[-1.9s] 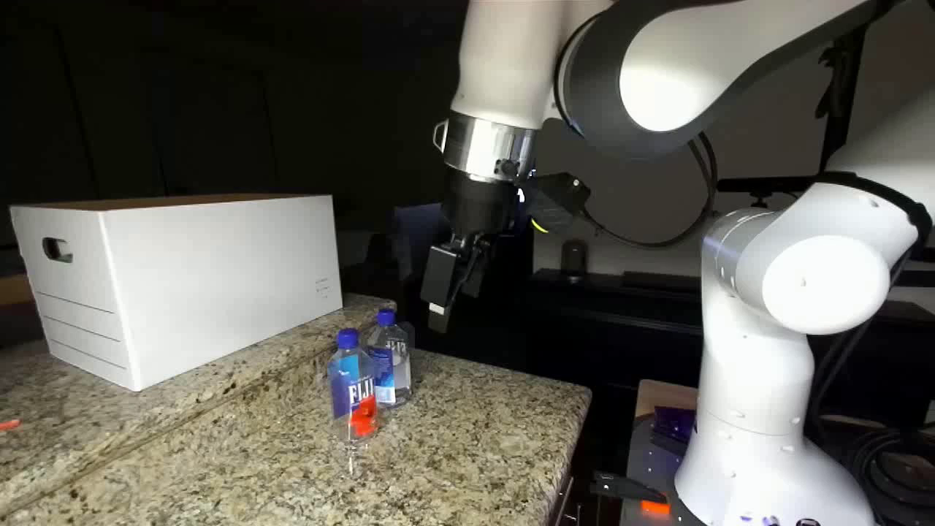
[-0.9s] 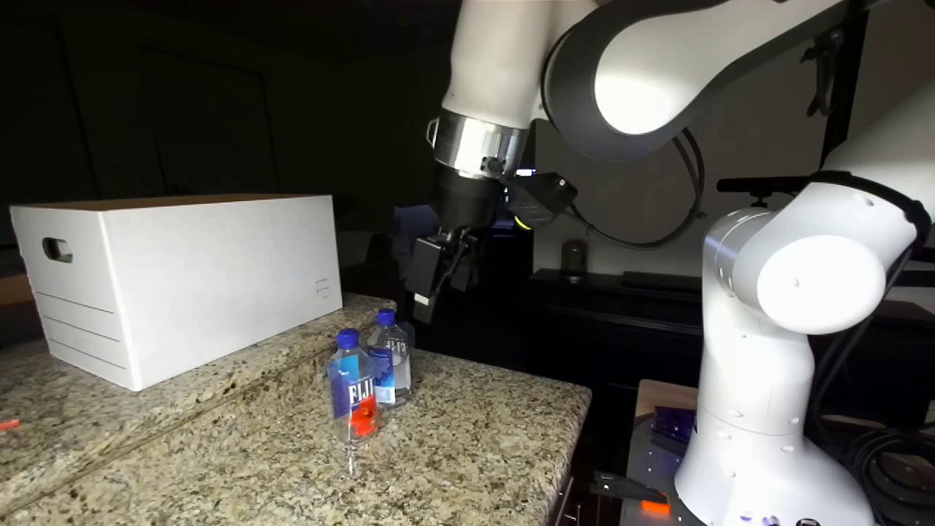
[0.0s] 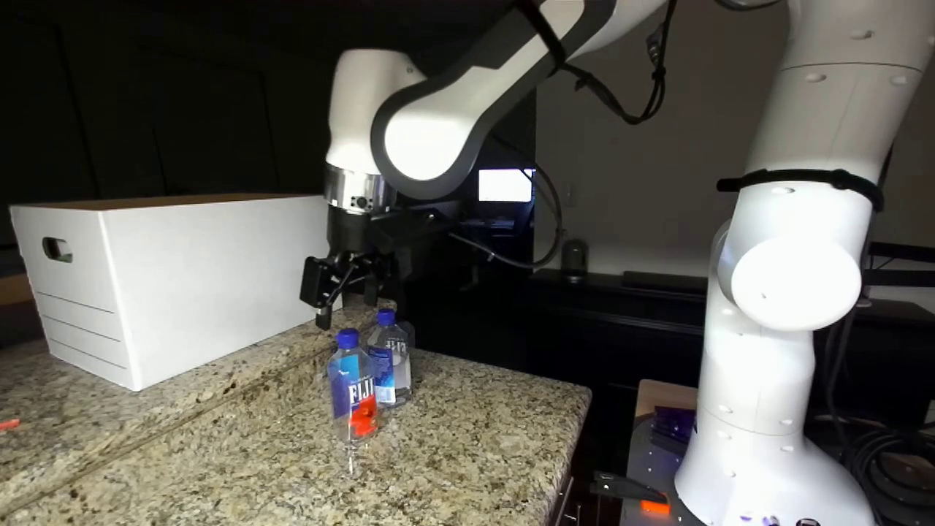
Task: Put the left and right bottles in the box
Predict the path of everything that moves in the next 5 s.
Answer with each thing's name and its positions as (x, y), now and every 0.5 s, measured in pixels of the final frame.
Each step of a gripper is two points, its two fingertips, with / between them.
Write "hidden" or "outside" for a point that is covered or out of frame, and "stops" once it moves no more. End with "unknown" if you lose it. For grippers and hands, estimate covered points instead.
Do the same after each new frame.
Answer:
Fiji water bottle with blue cap: (352, 390) (352, 390) (352, 390) (350, 387) (355, 382) (358, 380) (358, 380) (357, 380) (355, 380) (352, 379) (353, 350)
gripper: (368, 306)/(325, 327) (360, 328)/(315, 349) (365, 342)/(330, 361) (361, 349)/(345, 358) (362, 351)/(353, 356) (377, 342)/(345, 360) (384, 328)/(338, 350) (375, 329)/(339, 346) (361, 336)/(344, 343) (358, 336)/(341, 343) (356, 311)/(339, 320)

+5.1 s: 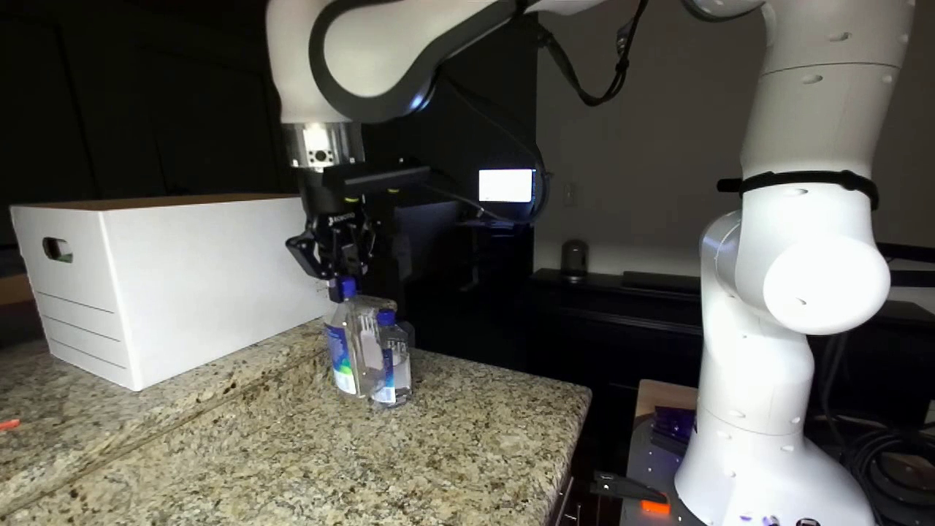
Fiji water bottle with blue cap: (354, 340) (337, 246) (286, 142) (250, 101) (232, 144) (207, 182) (179, 205) (192, 208) (202, 207) stops
gripper: (357, 293)/(339, 301) (344, 192)/(324, 198) (302, 87)/(277, 87) (261, 34)/(233, 30) (249, 115)/(224, 113) (216, 156)/(191, 154) (216, 170)/(166, 166) (227, 150)/(157, 139) (240, 125)/(167, 107) (334, 199)/(273, 199) (402, 259)/(353, 271)

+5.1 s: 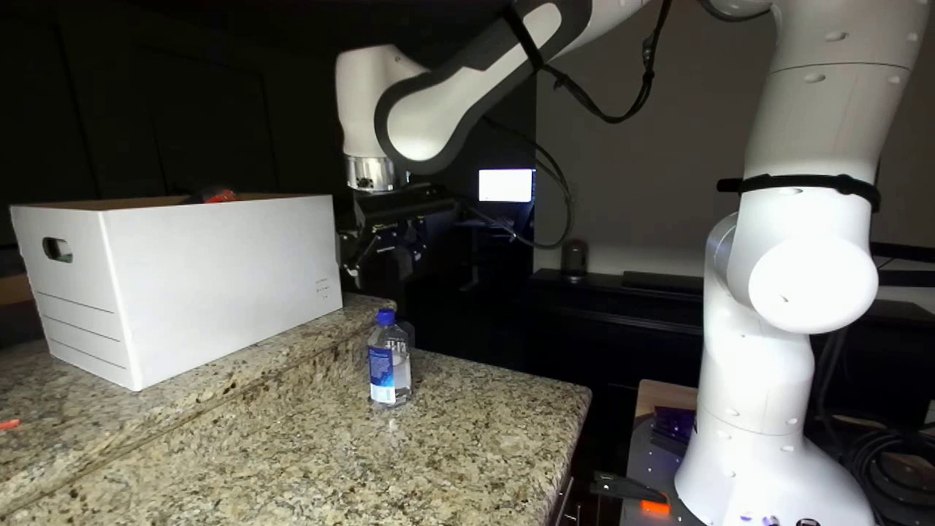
Fiji water bottle with blue cap: (389, 361) (389, 361) (388, 361) (387, 362) (386, 363) (384, 364) (384, 364) (381, 364) (379, 365) (371, 331) (348, 246)
gripper: (409, 271)/(361, 284) (411, 311)/(366, 324) (394, 315)/(362, 320) (381, 325)/(371, 326) (384, 324)/(370, 326) (399, 323)/(362, 328) (400, 330)/(362, 336) (391, 329)/(372, 332) (391, 331)/(373, 335) (379, 299)/(361, 304) (360, 207)/(340, 212)

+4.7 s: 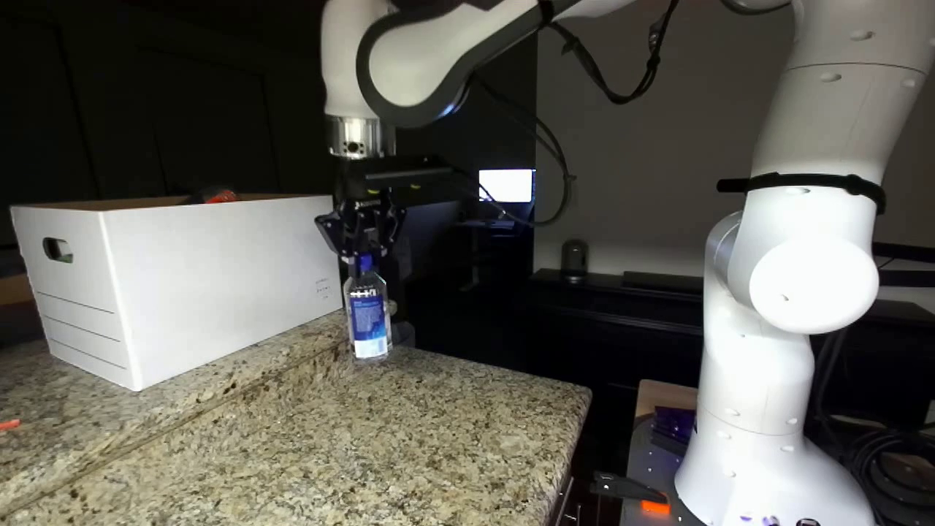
Fiji water bottle with blue cap: (202, 207) (202, 207) (202, 207) (202, 207) (202, 207) (202, 207) (197, 207) (185, 210) stops
Fiji water bottle with blue cap: (367, 311) (338, 213) (306, 153) (279, 107) (272, 121) (250, 170) (251, 187) (238, 196) stops
gripper: (374, 272)/(356, 277) (345, 167)/(324, 171) (313, 83)/(288, 82) (289, 64)/(263, 62) (278, 89)/(254, 86) (256, 154)/(234, 150) (264, 166)/(240, 159) (280, 160)/(230, 144) (282, 123)/(220, 100) (320, 172)/(258, 158) (383, 253)/(330, 262)

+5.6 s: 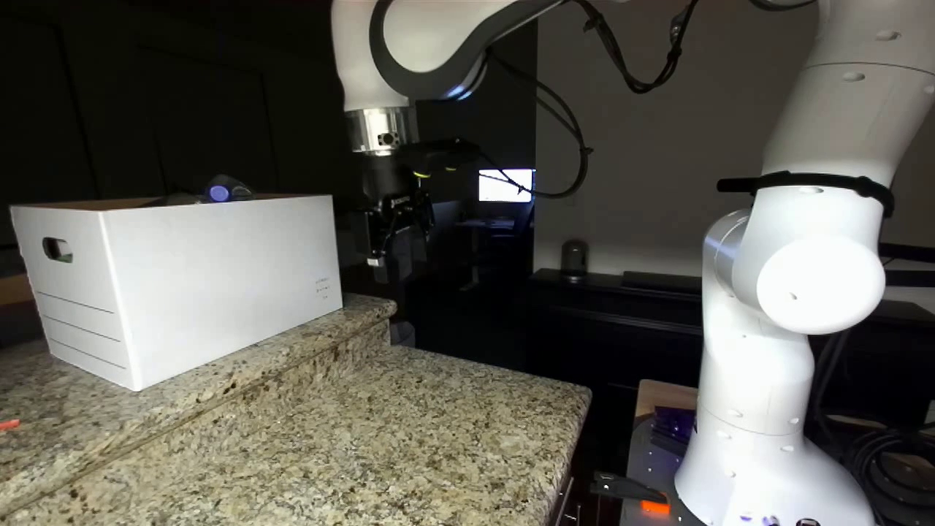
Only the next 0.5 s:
gripper: (420, 260)/(385, 281) (436, 235)/(405, 254)

